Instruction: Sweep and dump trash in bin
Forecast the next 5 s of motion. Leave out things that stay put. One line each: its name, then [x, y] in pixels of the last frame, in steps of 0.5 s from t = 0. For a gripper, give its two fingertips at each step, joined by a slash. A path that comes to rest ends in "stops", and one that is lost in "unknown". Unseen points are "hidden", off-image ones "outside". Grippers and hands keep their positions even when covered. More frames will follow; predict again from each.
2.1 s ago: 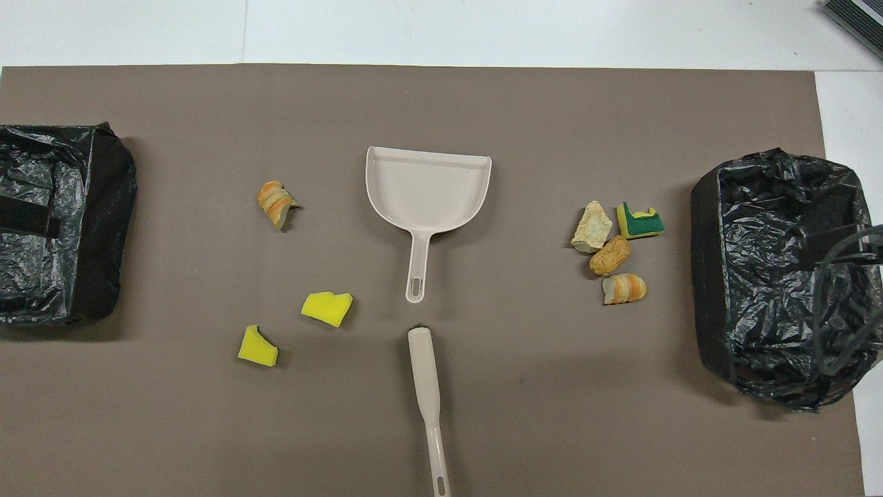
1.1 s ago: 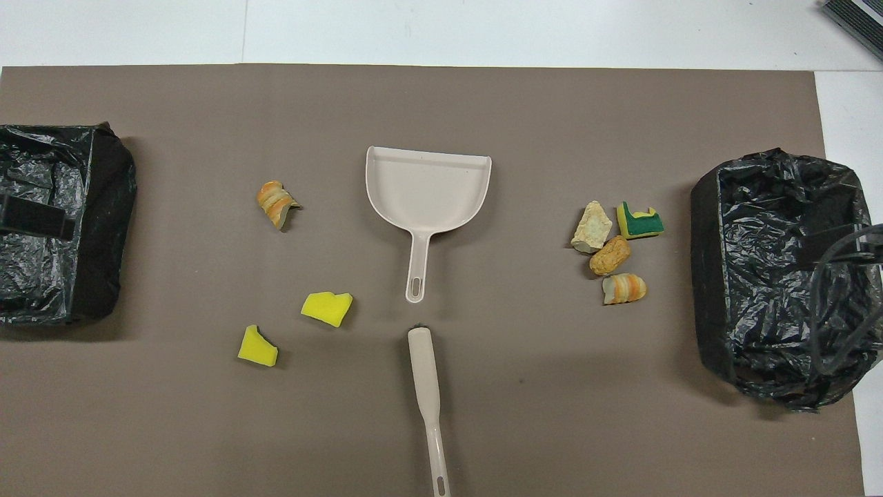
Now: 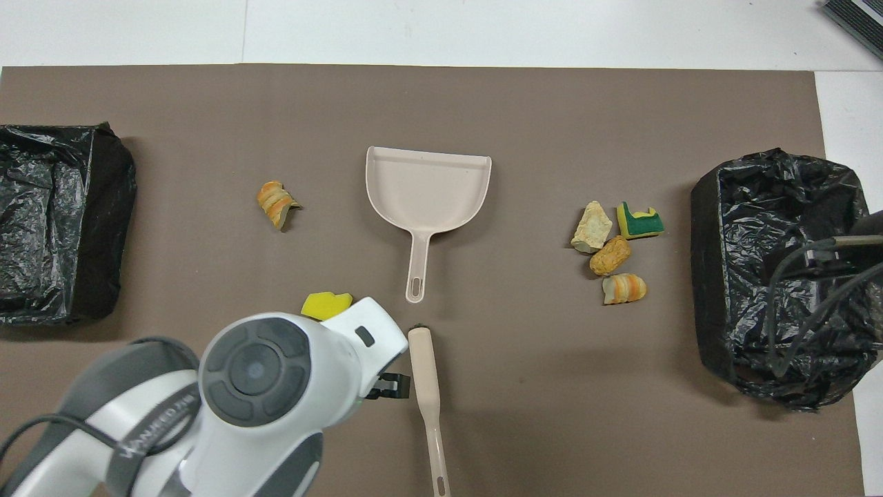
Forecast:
beige dustpan: [426, 202] [426, 202] [426, 202] [426, 202] [426, 202] [426, 202] [429, 201] [438, 195] [453, 193] [468, 242] [472, 277]
beige hand brush: [429, 407] [429, 407] [429, 407] [429, 407] [429, 407] [392, 394] [340, 371] [286, 329] [244, 269] [228, 208] [217, 184]
robot's left gripper: [389, 385]/[325, 380] [438, 425]/[382, 424] [456, 442]/[401, 442] [458, 452]/[405, 452] [439, 451]/[423, 451] [408, 443]/[393, 444] [347, 412]/[331, 413] [292, 378]/[275, 378] [237, 309]/[221, 307] [211, 252]/[196, 247] [188, 216]/[177, 207]
robot's right gripper: [836, 279]/[764, 279] [794, 276]/[726, 277] [691, 253]/[627, 242] [547, 221]/[492, 204] [444, 255]/[394, 239] [441, 260]/[392, 246] [428, 268]/[402, 261] [434, 264]/[416, 262] [503, 266]/[483, 273] [545, 288]/[534, 305] [551, 291]/[545, 310]

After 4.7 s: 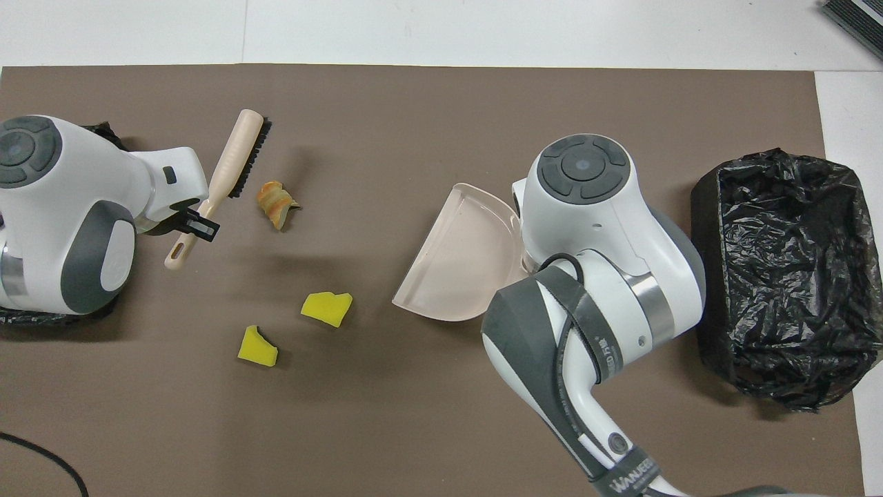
beige dustpan: [472, 260] [472, 287] [467, 311] [452, 318] [448, 315] [446, 313] [445, 303] [444, 299] [444, 300] [439, 316] [439, 316]
beige hand brush: [223, 184] [214, 185] [231, 244] [247, 284] [215, 344] [212, 372] [246, 359] [289, 344] [334, 336] [386, 355] [366, 334]
striped croissant piece: [277, 204] [277, 204] [291, 235] [314, 273] [316, 277] [316, 277] [316, 277] [333, 274] [354, 270] [364, 268] [365, 268]
larger yellow sponge piece: [327, 308] [327, 308] [327, 308] [331, 313] [331, 313] [331, 313] [331, 313] [354, 308] [388, 305] [441, 325] [448, 327]
smaller yellow sponge piece: [257, 347] [257, 347] [257, 347] [257, 347] [257, 347] [257, 347] [278, 338] [319, 325] [366, 315] [418, 330] [422, 335]
robot's left gripper: [205, 225]/[191, 218] [186, 221]/[175, 212] [204, 278]/[195, 267] [222, 321]/[213, 311] [210, 381]/[193, 378] [220, 410]/[203, 417] [272, 385]/[259, 394] [332, 363]/[318, 369] [350, 371]/[335, 374] [399, 394]/[384, 395] [376, 370]/[361, 370]
robot's right gripper: [554, 285]/[544, 303] [555, 295]/[551, 314] [545, 307]/[544, 325] [527, 312]/[527, 331] [524, 305]/[524, 323] [521, 303]/[521, 322] [522, 304]/[520, 322] [523, 305]/[519, 323] [524, 307]/[521, 325] [515, 311]/[514, 329] [515, 311]/[514, 329]

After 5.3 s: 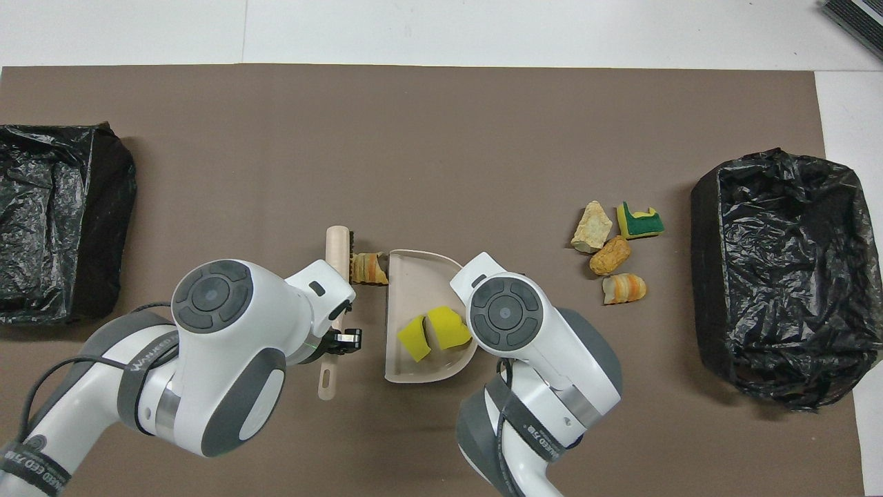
beige dustpan: [439, 316] [439, 315] [440, 313] [440, 312] [443, 307] [477, 293] [598, 253] [778, 245] [838, 284] [853, 305] [861, 290]
beige hand brush: [334, 308] [322, 300] [352, 335] [390, 350] [379, 347] [360, 348] [391, 379] [418, 418] stops
striped croissant piece: [366, 268] [366, 268] [387, 285] [433, 281] [436, 275] [475, 261] [597, 221] [785, 214] [840, 252] [828, 275] [755, 257]
larger yellow sponge piece: [448, 327] [448, 327] [451, 326] [454, 323] [454, 318] [487, 309] [599, 276] [780, 271] [837, 306] [812, 325] [784, 314]
smaller yellow sponge piece: [414, 338] [415, 337] [417, 334] [430, 344] [427, 344] [452, 329] [554, 284] [731, 267] [789, 301] [769, 315] [756, 308]
robot's left gripper: [342, 347]/[327, 347] [320, 336]/[306, 334] [347, 375]/[333, 371] [391, 393]/[376, 390] [386, 386]/[371, 385] [369, 385]/[353, 387] [398, 408]/[383, 410] [432, 466]/[417, 467] [431, 467]/[413, 467] [422, 396]/[367, 399] [311, 304]/[247, 302]
robot's right gripper: [515, 311]/[514, 329] [518, 315]/[516, 333] [520, 318]/[518, 336] [521, 318]/[518, 336] [521, 318]/[517, 336] [551, 318]/[544, 336] [679, 312]/[666, 329] outside/[875, 329] outside outside outside

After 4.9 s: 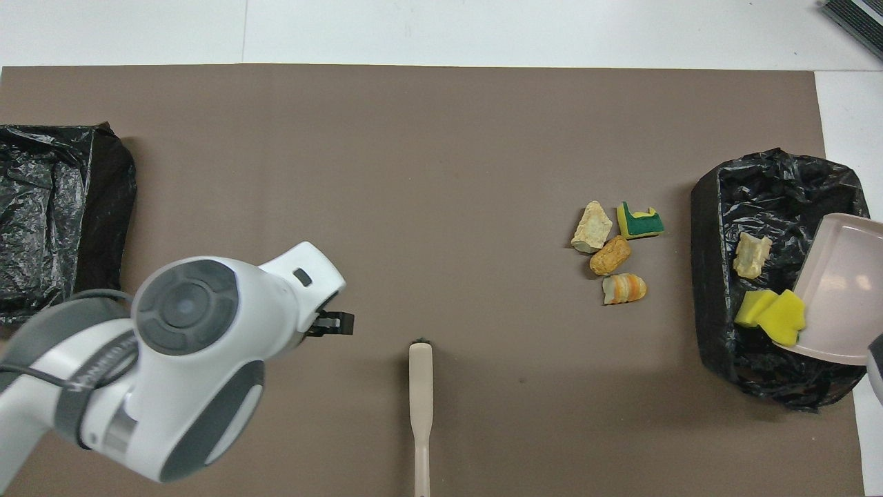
beige dustpan: [855, 294] [882, 274] [822, 205] [700, 148] [555, 151] [468, 187] [429, 213] [426, 223] stops
larger yellow sponge piece: [782, 316] [793, 308] [799, 304] hidden [799, 302] stops
robot's left gripper: [337, 325]/[275, 323] [208, 241]/[136, 237] [122, 220]/[40, 211] stops
robot's right gripper: outside outside outside [798, 200]/[780, 219] [597, 226]/[578, 234] [480, 268]/[461, 270] [438, 282]/[421, 282] [432, 290]/[411, 289] [464, 291]/[407, 288] [506, 363]/[441, 361] [483, 444]/[422, 443]

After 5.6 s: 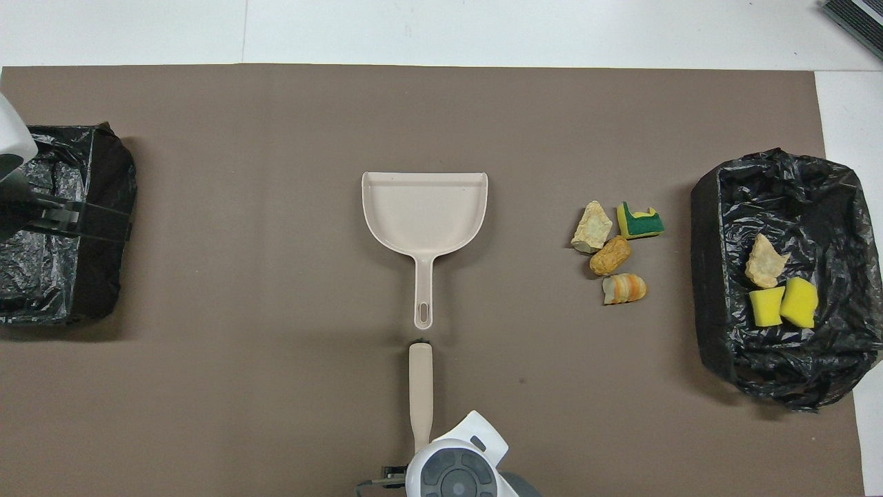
beige dustpan: [425, 226] [425, 226] [425, 226] [425, 226] [424, 224] [418, 219] [381, 203] [388, 212] [393, 231] [409, 256] [419, 276]
beige hand brush: [421, 422] [421, 421] [436, 417] [489, 395] [569, 348] [642, 285] [707, 218] [659, 248] [585, 274] [543, 280] [644, 283]
pale bread wedge: [592, 228] [592, 228] [592, 228] [592, 228] [592, 228] [592, 228] [592, 228] [592, 228] [532, 240] [474, 247] [477, 247]
green and yellow sponge piece: [639, 221] [639, 221] [639, 221] [639, 221] [639, 221] [639, 221] [639, 221] [629, 226] [563, 246] [507, 254] [535, 255]
golden nugget: [610, 255] [610, 255] [610, 255] [610, 255] [610, 255] [610, 255] [610, 255] [607, 261] [569, 290] hidden [567, 291]
robot's left gripper: [122, 229]/[40, 218] [200, 236]/[125, 219] [394, 268]/[337, 259] [436, 284]/[385, 277] [435, 287]/[395, 281] [418, 282]/[401, 280] [355, 263]/[339, 256] [335, 261]/[323, 249] [323, 259]/[319, 243] [337, 271]/[335, 254] [346, 288]/[345, 270]
robot's right gripper: [459, 476]/[404, 476] [444, 483]/[411, 484] [432, 472]/[417, 472] [500, 473]/[483, 473] [583, 419]/[567, 420] [676, 324]/[661, 330] [744, 256]/[729, 264] [685, 287]/[671, 293] [601, 319]/[588, 322] [549, 326]/[535, 327] [666, 336]/[650, 338]

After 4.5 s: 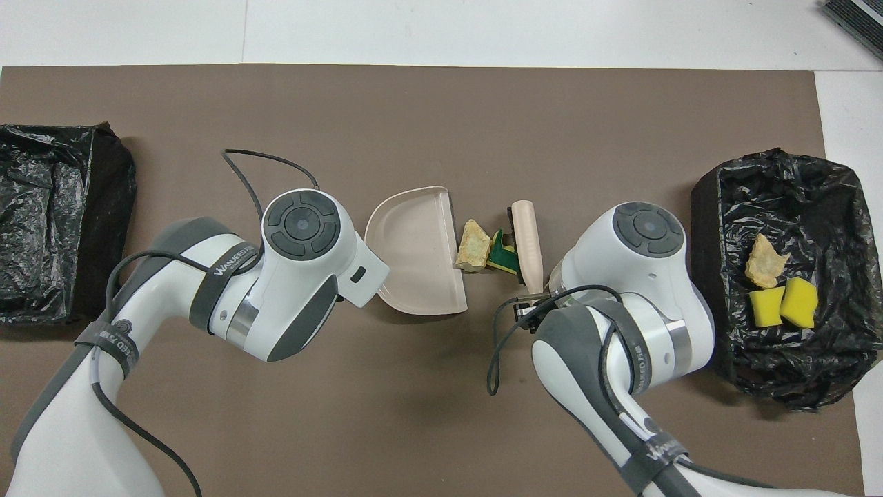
beige dustpan: [408, 254] [419, 276] stops
beige hand brush: [534, 280] [642, 282] [646, 307] [566, 304] [499, 298] [481, 297] [525, 301] [516, 308] [467, 308] [482, 307] [510, 309]
pale bread wedge: [473, 247] [477, 247] [477, 247] [471, 246] [438, 247] [418, 247] [417, 248] [414, 252] [409, 256] [408, 253] [408, 247]
green and yellow sponge piece: [505, 254] [535, 255] [535, 255] [511, 243] [465, 234] [442, 231] [441, 233] [438, 237] [430, 239] [428, 235] [436, 232]
golden nugget: hidden [567, 291] [567, 291] [518, 285] [468, 283] [443, 284] [439, 285] [426, 294] [407, 305] [406, 302] [406, 297]
striped croissant piece: hidden [624, 289] [625, 289] [557, 285] [506, 278] [491, 276] [490, 277] [468, 280] [435, 284] [431, 279] [433, 273]
robot's left gripper: [336, 270]/[334, 253] [346, 288]/[345, 270] [346, 288]/[345, 270] [346, 288]/[345, 271] [346, 289]/[345, 272] [345, 290]/[344, 273] [345, 290]/[344, 273] [343, 296]/[342, 279] [342, 297]/[341, 280] [341, 293]/[340, 276] [337, 285]/[336, 268]
robot's right gripper: [546, 328]/[532, 329] [662, 332]/[645, 334] [663, 355]/[648, 357] [563, 357]/[550, 357] [498, 346]/[485, 344] [446, 351]/[433, 348] [579, 351]/[563, 352] [517, 362]/[503, 363] [463, 357]/[449, 356] [491, 363]/[476, 365] [558, 352]/[542, 356]

